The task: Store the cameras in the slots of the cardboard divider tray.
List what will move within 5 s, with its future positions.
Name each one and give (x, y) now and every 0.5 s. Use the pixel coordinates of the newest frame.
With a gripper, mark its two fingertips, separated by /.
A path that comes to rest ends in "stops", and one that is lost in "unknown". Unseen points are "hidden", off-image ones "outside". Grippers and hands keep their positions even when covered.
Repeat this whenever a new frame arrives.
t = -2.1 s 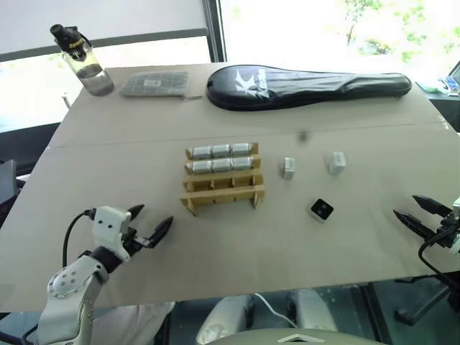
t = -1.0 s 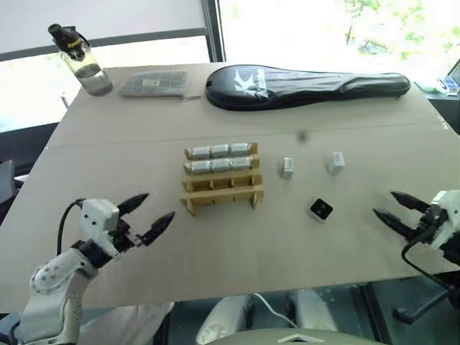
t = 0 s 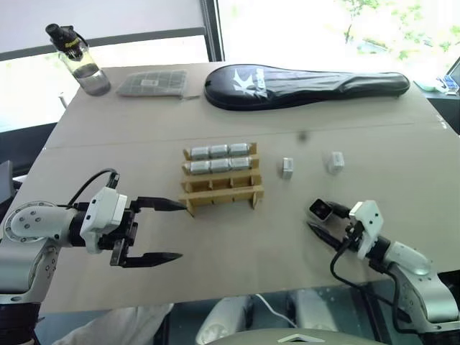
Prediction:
small silver camera with black face: (320, 211) (319, 209) (275, 192) (226, 178) (215, 178) (212, 177) (207, 172) (191, 178) (193, 174) (203, 171) (198, 176)
small silver camera: (336, 162) (336, 162) (332, 161) (326, 159) (325, 159) (325, 159) (327, 160) (330, 161) (338, 163) (337, 163) (333, 162)
small silver camera: (287, 168) (287, 168) (284, 168) (278, 167) (277, 167) (278, 167) (279, 167) (283, 167) stops
cardboard divider tray: (222, 178) (222, 178) (219, 179) (212, 181) (211, 181) (211, 181) (213, 180) (217, 179) (224, 178) (224, 179) (221, 183)
left gripper: (188, 208)/(183, 255) (188, 208)/(183, 254) (197, 168)/(207, 202) (208, 158)/(218, 186) (209, 161)/(218, 187) (208, 166)/(215, 179) (200, 161)/(210, 174) (187, 166)/(195, 180) (192, 164)/(198, 178) (201, 162)/(207, 175) (196, 167)/(202, 181)
right gripper: (326, 202)/(307, 222) (324, 201)/(307, 212) (275, 180)/(271, 203) (222, 165)/(227, 186) (210, 166)/(218, 188) (209, 164)/(217, 189) (234, 157)/(233, 193) (312, 182)/(298, 217) (344, 201)/(335, 231) (345, 200)/(334, 231) (349, 200)/(338, 230)

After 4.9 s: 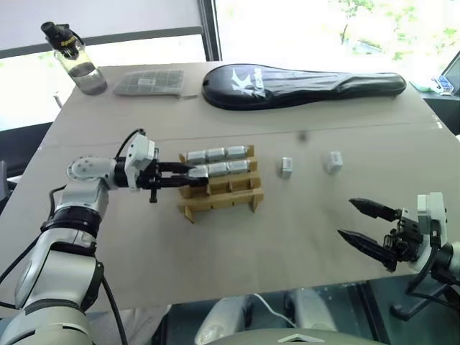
small silver camera with black face: (198, 176) (198, 177) (196, 178) (194, 180) (195, 184) (194, 191) (194, 192) (197, 192) (195, 196) stops
small silver camera: (333, 162) (333, 162) (332, 161) (332, 161) (332, 161) (332, 161) (332, 161) (332, 161) (331, 161) (331, 161) (306, 164)
left gripper: (196, 167)/(202, 181) (196, 167)/(202, 182) (194, 169)/(200, 183) (192, 171)/(197, 185) (192, 174)/(198, 188) (190, 181)/(198, 195) (190, 183)/(198, 197) (188, 177)/(191, 198) (180, 162)/(181, 196) (178, 160)/(182, 198) (171, 159)/(175, 197)
right gripper: (349, 200)/(338, 230) (350, 198)/(339, 229) (351, 198)/(340, 228) (353, 199)/(341, 229) (353, 199)/(342, 230) (352, 205)/(343, 239) (349, 207)/(343, 245) (349, 194)/(339, 229) (351, 165)/(326, 185) (341, 155)/(315, 160) (309, 156)/(300, 166)

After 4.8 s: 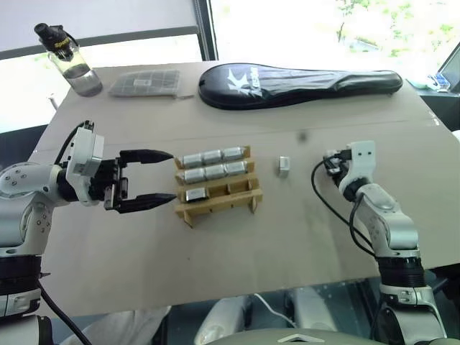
small silver camera with black face: (195, 196) (192, 197) (188, 199) (183, 201) (184, 201) (183, 201) (187, 199) stops
small silver camera: (331, 161) (269, 168) (208, 183) (203, 190) (206, 193) (206, 194) (210, 193) stops
cardboard divider tray: (218, 185) (214, 187) (211, 188) (206, 190) (206, 190) (206, 190) (209, 189) stops
left gripper: (174, 157)/(178, 196) (166, 162)/(170, 200) (147, 183)/(152, 221) (145, 183)/(152, 223) (145, 183)/(152, 222) (146, 180)/(153, 220) (155, 178)/(161, 218) (160, 180)/(165, 220) (159, 178)/(165, 218) (158, 175)/(164, 214) (158, 174)/(164, 213)
right gripper: (339, 155)/(324, 160) (266, 158)/(265, 175) (201, 172)/(203, 193) (200, 180)/(203, 198) (203, 182)/(205, 200) (196, 181)/(202, 210) (248, 144)/(243, 176) (308, 129)/(284, 146) (305, 134)/(280, 144) (293, 149)/(269, 158) (286, 157)/(270, 163)

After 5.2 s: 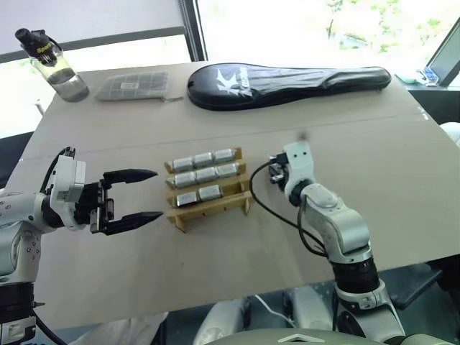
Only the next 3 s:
small silver camera with black face: (187, 200) (187, 200) (185, 201) (184, 201) (183, 201) (189, 199) (195, 196)
small silver camera: (276, 167) (287, 149) (239, 182) (231, 189) (229, 190) (234, 189) (239, 188)
left gripper: (158, 173)/(164, 213) (160, 175)/(165, 213) (161, 173)/(166, 212) (159, 172)/(165, 211) (157, 172)/(162, 211) (138, 189)/(157, 216) (129, 213)/(153, 232)
right gripper: (284, 160)/(270, 165) (293, 142)/(278, 147) (236, 172)/(242, 189) (231, 178)/(237, 194) (229, 176)/(239, 203) (287, 163)/(286, 191) (338, 175)/(328, 197)

